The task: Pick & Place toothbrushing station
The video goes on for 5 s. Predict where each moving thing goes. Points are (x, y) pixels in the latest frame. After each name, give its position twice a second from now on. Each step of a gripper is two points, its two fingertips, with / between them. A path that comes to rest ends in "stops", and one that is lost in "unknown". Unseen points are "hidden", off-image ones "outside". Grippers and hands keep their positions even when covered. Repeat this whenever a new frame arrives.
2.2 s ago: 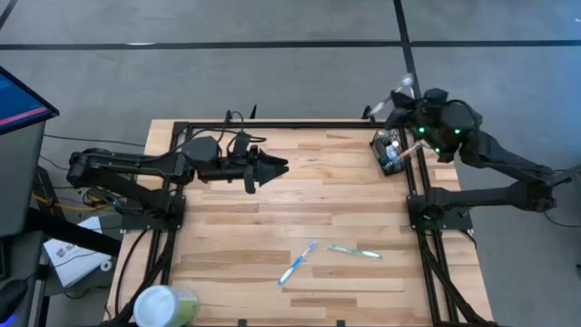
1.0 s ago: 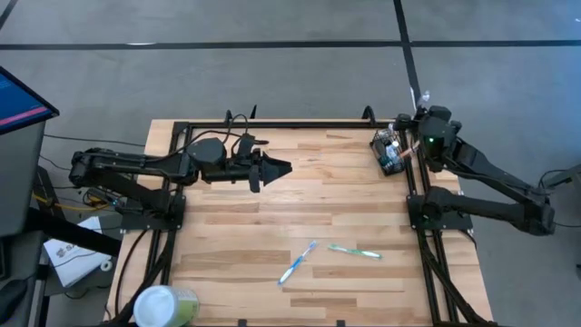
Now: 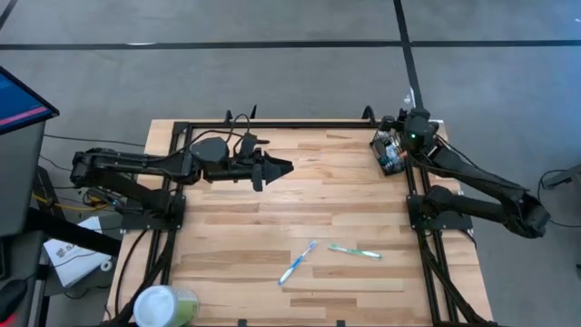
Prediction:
white and lilac toothbrush: (397, 120) (395, 125) (393, 130) stops
robot's right gripper: (401, 110)/(402, 110) (394, 115)/(395, 115) (395, 121)/(396, 121) (393, 122)/(396, 123) (395, 116)/(400, 117) (400, 106)/(407, 107) (401, 103)/(401, 103) (403, 108)/(403, 108) (402, 107)/(402, 107) (402, 112)/(402, 112) (403, 113)/(403, 113)

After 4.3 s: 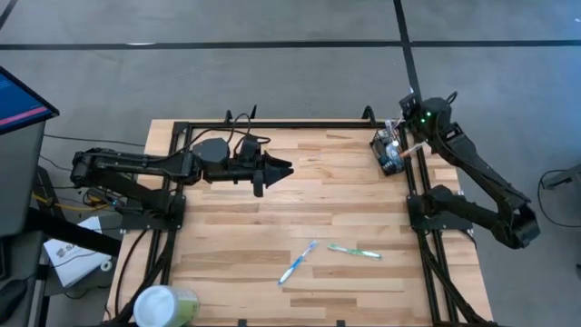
robot's left gripper: (293, 165)/(294, 171) (293, 167)/(294, 173) (293, 166)/(294, 172) (293, 167)/(294, 173) (293, 168)/(294, 175) (293, 172)/(294, 178) (295, 185)/(295, 190) (297, 216)/(298, 217) (300, 234)/(300, 234) (307, 255)/(307, 255) (296, 265)/(296, 265)
robot's right gripper: (403, 108)/(403, 108) (402, 111)/(402, 111) (404, 107)/(404, 107) (405, 116)/(405, 116) (399, 113)/(399, 113) (387, 108)/(387, 108) (389, 113)/(388, 114) (383, 122)/(382, 122) (379, 124)/(378, 124) (377, 135)/(375, 135) (372, 150)/(371, 150)

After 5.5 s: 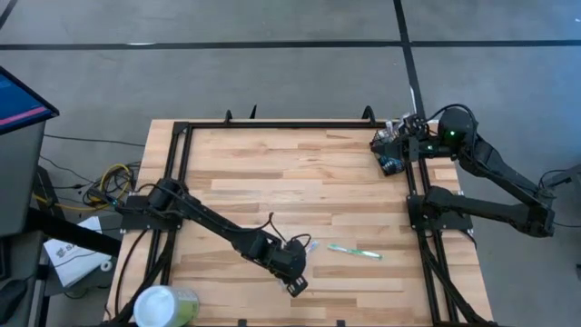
robot's left gripper: (296, 277)/(296, 277) (293, 277)/(293, 277) (287, 269)/(287, 269) (292, 261)/(295, 266) (300, 255)/(304, 263) (327, 233)/(330, 240) (317, 244)/(320, 249) (311, 251)/(312, 251) (293, 223)/(293, 223) (291, 216)/(291, 216) (292, 221)/(292, 221)
robot's right gripper: (371, 149)/(370, 149) (371, 151)/(370, 150) (371, 151)/(370, 151) (370, 153)/(370, 153) (371, 154)/(370, 154) (371, 155)/(370, 155) (379, 192)/(379, 191) (376, 215)/(376, 215) (368, 238)/(368, 238) (355, 254)/(356, 249) (343, 260)/(345, 248)

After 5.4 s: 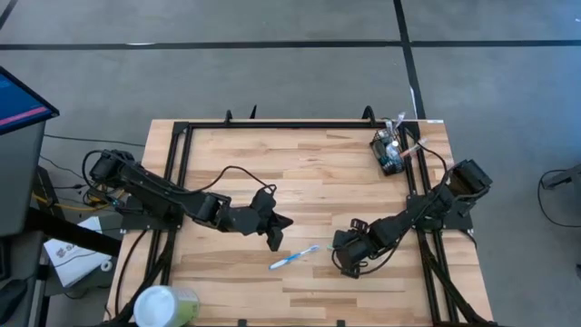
green and white toothbrush: (355, 252) (355, 252) (355, 252) (354, 252) (350, 246) (348, 226) (349, 191) (350, 176) (348, 187) (332, 193) (329, 194)
robot's left gripper: (293, 221)/(293, 221) (293, 221)/(293, 221) (293, 222)/(293, 222) (293, 222)/(293, 222) (294, 222)/(294, 222) (294, 223)/(294, 223) (295, 224)/(295, 224) (309, 211)/(309, 211) (314, 188)/(314, 189) (314, 175)/(313, 181) (316, 191)/(315, 199)
robot's right gripper: (342, 258)/(344, 247) (342, 260)/(345, 250) (344, 255)/(345, 251) (347, 254)/(347, 253) (338, 247)/(338, 246) (331, 219)/(331, 219) (338, 185)/(338, 185) (342, 169)/(342, 169) (339, 178)/(339, 178) (325, 185)/(325, 185) (317, 183)/(317, 183)

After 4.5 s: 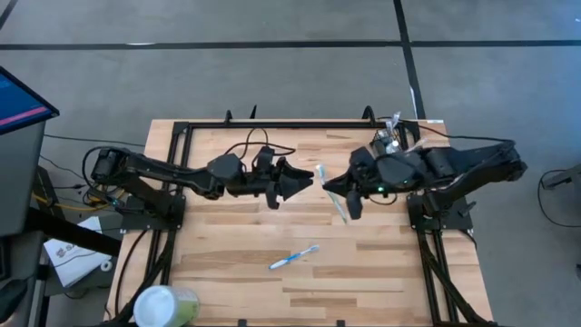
robot's left gripper: (314, 175)/(313, 181) (316, 191)/(315, 199) (316, 190)/(314, 197) (315, 182)/(315, 189) (315, 178)/(315, 184) (315, 178)/(315, 183) (315, 177)/(315, 181) (315, 173)/(315, 177) (315, 171)/(315, 174) stops
robot's right gripper: (325, 185)/(325, 185) (317, 183)/(317, 183) (315, 191)/(315, 191) (317, 190)/(317, 190) (315, 189)/(315, 189) (315, 185)/(315, 185) (315, 182)/(315, 182) (315, 180)/(315, 180) (315, 177)/(316, 177) stops

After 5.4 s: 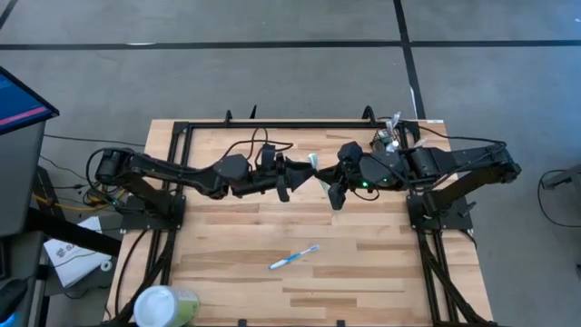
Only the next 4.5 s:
green and white toothbrush: (324, 183) (324, 182) (324, 181) (324, 181) (325, 182) (324, 179) (323, 171) (338, 145) (345, 147) (350, 154)
robot's left gripper: (315, 164)/(317, 169) (317, 163)/(319, 169) (321, 162)/(323, 167) (321, 164)/(322, 166) (322, 167)/(322, 167) (321, 163)/(321, 163) (320, 157)/(321, 157) (331, 129)/(332, 130) (354, 128)/(354, 129) (353, 142)/(353, 142)
robot's right gripper: (316, 173)/(316, 173) (316, 171)/(316, 171) (317, 169)/(317, 169) (317, 170)/(317, 170) (317, 175)/(320, 170) (333, 167)/(341, 155) (366, 139)/(374, 132) (391, 129)/(391, 128) (407, 128)/(407, 128) (406, 134)/(406, 134)

